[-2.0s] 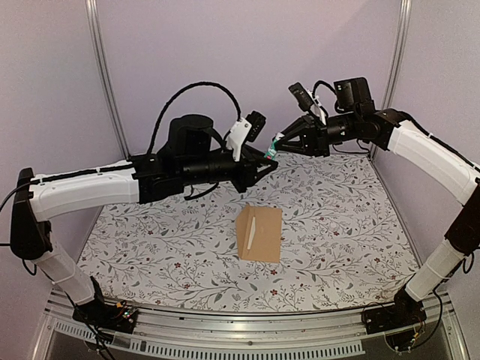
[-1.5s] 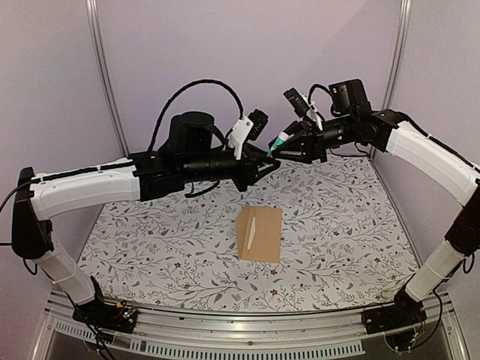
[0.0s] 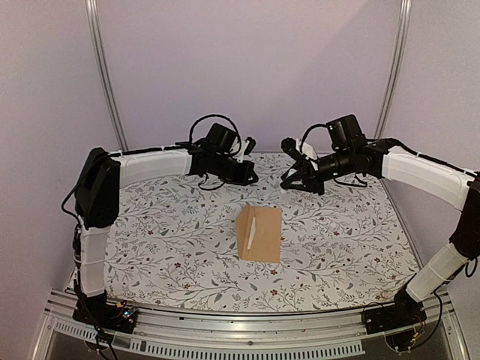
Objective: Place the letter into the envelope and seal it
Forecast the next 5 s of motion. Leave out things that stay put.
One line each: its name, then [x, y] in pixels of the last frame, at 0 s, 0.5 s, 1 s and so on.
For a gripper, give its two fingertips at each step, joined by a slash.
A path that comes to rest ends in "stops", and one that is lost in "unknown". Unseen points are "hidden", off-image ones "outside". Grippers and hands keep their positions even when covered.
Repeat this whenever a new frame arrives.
green and white glue stick: [289, 182] [282, 194] [274, 207] [268, 218] [267, 220] [265, 222] stops
robot's left gripper: [257, 181]/[257, 181] [262, 200]/[262, 200] [262, 211]/[262, 211] stops
robot's right gripper: [282, 184]/[282, 180] [264, 209]/[264, 204] [262, 214]/[262, 210] [261, 220]/[261, 216] [259, 223]/[260, 219] [258, 226]/[259, 222] [258, 230]/[258, 226] [260, 224]/[260, 220] [259, 226]/[260, 222] [258, 230]/[258, 227] [258, 223]/[259, 219]

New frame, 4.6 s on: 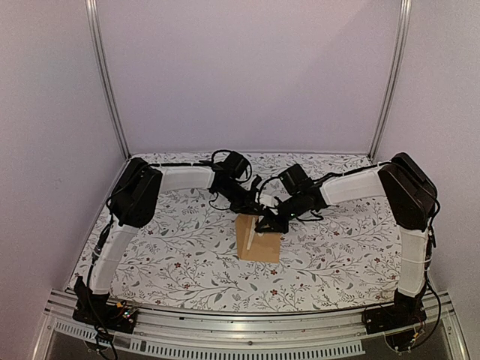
green and white glue stick: [263, 225] [263, 221] [264, 223] [267, 206] [280, 167] [299, 123] [297, 124] [296, 124] [294, 137] [280, 165] [276, 170]
robot's left gripper: [261, 214]/[261, 214] [261, 214]/[261, 214] [261, 214]/[261, 214] [261, 213]/[261, 213] [261, 185]/[269, 184] [276, 119]/[286, 130] [286, 133]/[293, 142] [291, 137]/[294, 139] [287, 152]/[289, 154] [268, 178]/[270, 178] [267, 183]/[269, 183]
robot's right gripper: [258, 228]/[259, 225] [258, 223]/[259, 219] [257, 229]/[257, 226] [264, 206]/[265, 203] [289, 157]/[291, 154] [295, 119]/[295, 119] [289, 124]/[289, 124] [288, 124]/[288, 124] [304, 109]/[306, 104] [304, 148]/[302, 133] [286, 175]/[279, 159]

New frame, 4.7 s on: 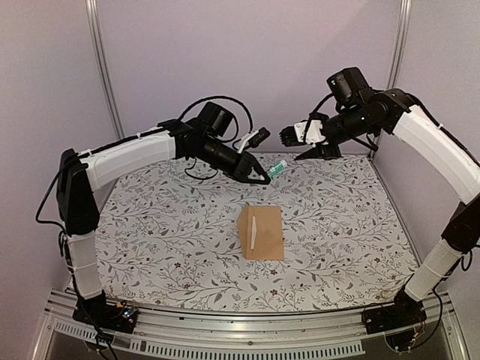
green and white glue stick: [275, 170] [277, 170] [275, 171] [275, 171] [280, 178] [279, 198] [276, 213] [276, 220] stops
robot's left gripper: [266, 182]/[268, 182] [268, 181]/[270, 181] [268, 182]/[270, 181] [267, 183]/[269, 182] [243, 193]/[248, 194] [217, 206]/[217, 206] [221, 223]/[221, 223] [232, 226]/[232, 226] [246, 222]/[246, 222] [260, 231]/[260, 231] [263, 232]/[263, 232]
robot's right gripper: [296, 159]/[292, 143] [283, 179]/[276, 163] [277, 179]/[272, 168] [274, 177]/[272, 171] [280, 180]/[280, 175] [279, 203]/[280, 200] [275, 216]/[276, 214] [275, 223]/[277, 221] stops

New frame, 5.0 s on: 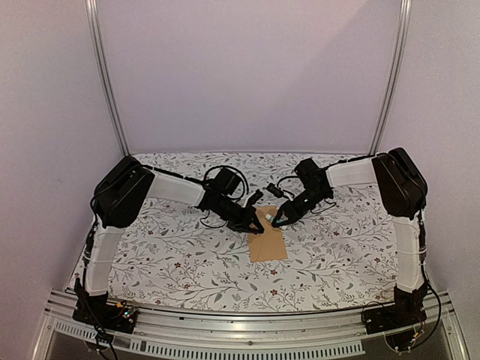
green and white glue stick: [276, 221] [276, 221] [276, 221] [276, 221] [276, 221] [276, 221] [276, 221] [276, 221] [276, 221] [279, 213] [287, 186]
robot's left gripper: [263, 232]/[263, 232] [263, 231]/[263, 231] [263, 229]/[263, 229] [264, 230]/[264, 230] [266, 236]/[266, 236] [266, 240]/[266, 240] [262, 235]/[262, 235] [262, 228]/[262, 228] [263, 229]/[263, 229] [263, 229]/[264, 229] [262, 178]/[267, 179]
robot's right gripper: [275, 225]/[277, 224] [275, 225]/[277, 224] [276, 225]/[277, 224] [276, 225]/[278, 224] [276, 225]/[278, 224] [276, 225]/[278, 224] [276, 224]/[278, 224] [276, 224]/[278, 224] [276, 224]/[278, 224] [276, 224]/[278, 223] [286, 189]/[288, 187]

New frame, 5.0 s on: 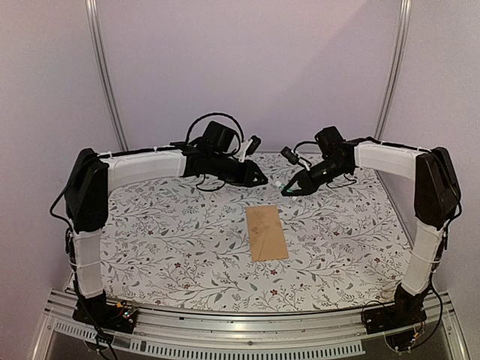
green and white glue stick: [287, 190] [299, 133] [302, 99] [296, 100] [295, 99] [294, 119] [293, 125] stops
robot's left gripper: [263, 183]/[267, 183] [265, 135]/[273, 137] [286, 122]/[297, 127] [299, 117]/[306, 121] [301, 115]/[304, 116] [297, 136]/[299, 137] [294, 140]/[298, 143] [292, 129]/[296, 130] [292, 128]/[295, 129] [293, 130]/[295, 131] [294, 132]/[296, 133]
robot's right gripper: [285, 193]/[286, 192] [297, 130]/[298, 129] [298, 99]/[298, 98] [291, 101]/[290, 101] [291, 101]/[290, 100] [289, 109]/[289, 107] [286, 120]/[286, 119] [286, 119]/[286, 119] stops

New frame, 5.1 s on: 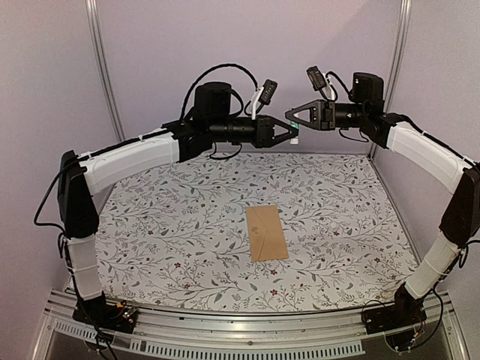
green and white glue stick: [294, 126] [294, 126] [293, 125] [292, 119] [292, 108] [293, 105] [294, 103] [292, 100] [284, 94] [279, 104] [281, 110]
robot's left gripper: [294, 132]/[296, 133] [296, 128]/[300, 129] [297, 130]/[299, 130] [294, 115]/[296, 116] [295, 109]/[297, 109] [296, 107]/[297, 108] [297, 105]/[299, 106] [297, 103]/[298, 104] [286, 89]/[289, 89] [281, 103]/[285, 103] [287, 108]/[289, 109]
robot's right gripper: [288, 116]/[287, 116] [288, 115]/[287, 115] [290, 112]/[289, 113] [315, 112]/[314, 112] [298, 131]/[292, 129] [295, 127]/[291, 126] [294, 124]/[291, 124] [293, 122]/[291, 122] [281, 106]/[284, 105] [295, 120]/[302, 115] [288, 142]/[286, 136]

